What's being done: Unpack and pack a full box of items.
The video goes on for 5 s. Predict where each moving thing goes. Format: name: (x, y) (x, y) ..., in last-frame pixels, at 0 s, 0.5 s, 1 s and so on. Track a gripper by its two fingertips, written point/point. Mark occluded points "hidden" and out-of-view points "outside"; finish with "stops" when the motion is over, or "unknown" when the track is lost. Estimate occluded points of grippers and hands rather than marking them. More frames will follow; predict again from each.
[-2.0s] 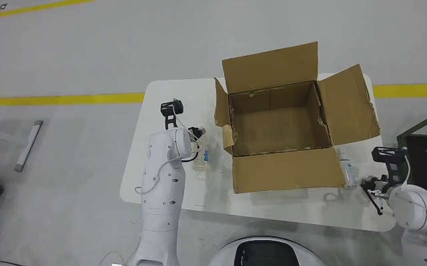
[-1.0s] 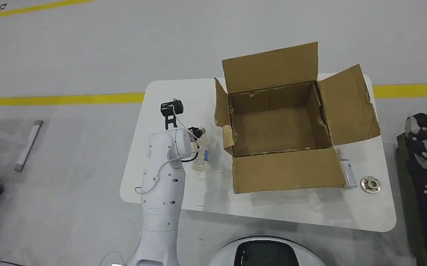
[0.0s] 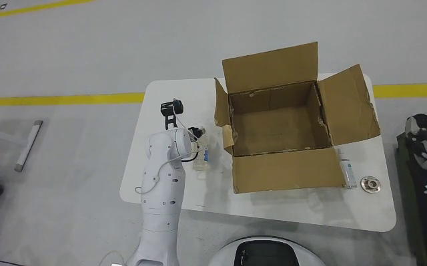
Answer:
cardboard box: (286, 120) (286, 120) (286, 120) (286, 120) (286, 120) (286, 120) (286, 120) (286, 120) (283, 120) (273, 121) (269, 122)
clear plastic water bottle: (200, 150) (200, 150) (200, 150) (200, 150) (200, 150) (200, 150) (197, 147) (179, 133) (169, 111) (180, 90) (203, 82)
left gripper: (204, 131)/(187, 134) (206, 132)/(187, 135) (209, 151)/(190, 150) (211, 152)/(191, 151) (215, 152)/(192, 150) (207, 151)/(193, 149) (204, 150)/(190, 147) (187, 135)/(171, 134) (180, 112)/(163, 113) (192, 93)/(176, 95) (214, 88)/(199, 90)
right gripper: (409, 120)/(413, 136) (370, 114)/(382, 131) (382, 111)/(384, 130) outside outside (396, 109)/(399, 112) (386, 115)/(388, 118) (350, 119)/(353, 121) (334, 130)/(337, 132) (320, 137)/(323, 139) (325, 128)/(328, 131)

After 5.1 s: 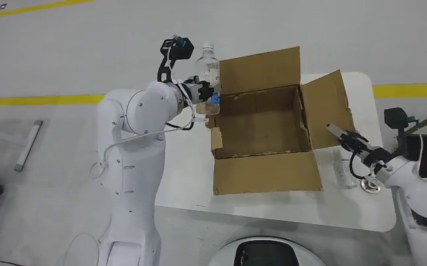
clear plastic water bottle: (207, 80) (222, 78) (209, 98) (208, 101) (207, 104) (216, 110) (231, 116) (246, 123) (249, 129) (249, 133) (249, 137)
left gripper: (219, 88)/(204, 90) (233, 84)/(220, 86) (220, 102)/(205, 102) (218, 106)/(203, 106) (216, 109)/(201, 109) (224, 114)/(210, 114) (239, 120)/(224, 120) (254, 126)/(239, 126) (258, 128)/(242, 129) (263, 126)/(241, 125) (268, 123)/(240, 121)
right gripper: (328, 126)/(330, 128) (359, 110)/(362, 112) (374, 106)/(377, 109) (373, 108)/(376, 110) (372, 109)/(374, 112) (373, 109)/(376, 112) (378, 109)/(380, 112) (382, 108)/(384, 111) (378, 114)/(380, 116) (371, 129)/(376, 132) (365, 144)/(371, 148)

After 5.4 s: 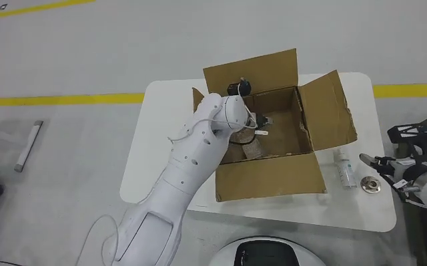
small spray bottle: (346, 169) (346, 169) (346, 169) (346, 169) (351, 162) (365, 127) (345, 120) (303, 133) (271, 128) (246, 121) (244, 122)
left gripper: (272, 121)/(239, 118) (239, 113)/(220, 114) (215, 109)/(205, 113) (213, 109)/(203, 113) (202, 104)/(196, 108) (194, 104)/(190, 107) (188, 104)/(185, 107) (181, 106)/(179, 108) (178, 106)/(175, 108) stops
right gripper: (360, 156)/(368, 160) (344, 162)/(356, 164) (335, 168)/(352, 166) (329, 169)/(354, 166) (342, 161)/(357, 159) (357, 125)/(369, 124) (337, 118)/(349, 116) (295, 130)/(307, 125) (265, 128)/(276, 121) (242, 122)/(253, 116) (238, 122)/(251, 117)

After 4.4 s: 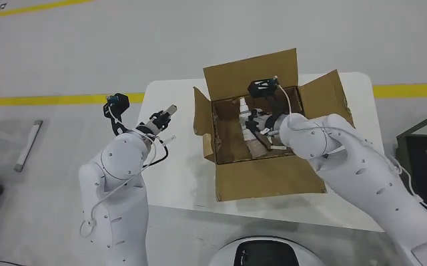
small spray bottle: (247, 120) (244, 122) (243, 123) (243, 123) (232, 138) (228, 138) stops
right gripper: (242, 122)/(254, 116) (239, 122)/(251, 117) (237, 122)/(250, 118) (237, 122)/(250, 118) (236, 133)/(252, 124) (254, 109)/(262, 95) (355, 115)/(368, 100) (377, 129)/(392, 115) (383, 162)/(392, 153) (367, 182)/(378, 171) (364, 186)/(375, 176)

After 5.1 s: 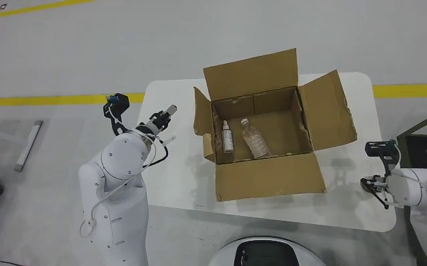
round metal flange: (370, 185) (370, 184) (368, 183) (367, 181) (366, 180) (366, 180) (366, 180) (370, 171) (374, 160) (378, 149) (334, 118)
right gripper: (364, 186)/(374, 177) (362, 186)/(371, 178) (361, 184)/(369, 177) (365, 179)/(373, 172) (366, 177)/(374, 170) (364, 179)/(371, 172) (362, 180)/(368, 174) (365, 172)/(371, 166) (369, 161)/(374, 155) (373, 150)/(378, 144) (330, 118)/(336, 114)

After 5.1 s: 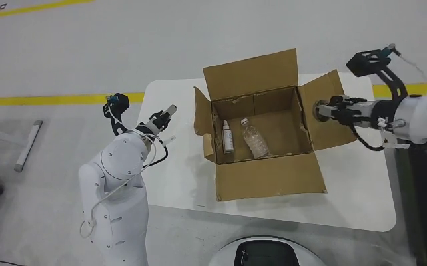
cardboard box: (268, 126) (268, 126) (268, 126) (268, 126) (268, 126) (268, 126) (264, 126) (261, 126) (262, 126) (262, 127) (262, 133)
round metal flange: (322, 111) (276, 138) stops
left gripper: (175, 107)/(173, 108) (175, 107)/(173, 108) (175, 107)/(173, 108) (175, 107)/(173, 108) (175, 107)/(173, 108) (175, 107)/(173, 108) (180, 111)/(177, 113) (194, 117)/(189, 120) (216, 123)/(209, 127) (232, 129)/(223, 132) (236, 133)/(225, 136)
right gripper: (319, 111)/(326, 106) (273, 138)/(278, 134) (271, 139)/(277, 135) (268, 136)/(276, 128) (348, 85)/(352, 79) (346, 101)/(348, 97) (316, 110)/(319, 107) (307, 110)/(310, 106) (318, 93)/(321, 89) (309, 66)/(312, 63) (290, 67)/(293, 65)

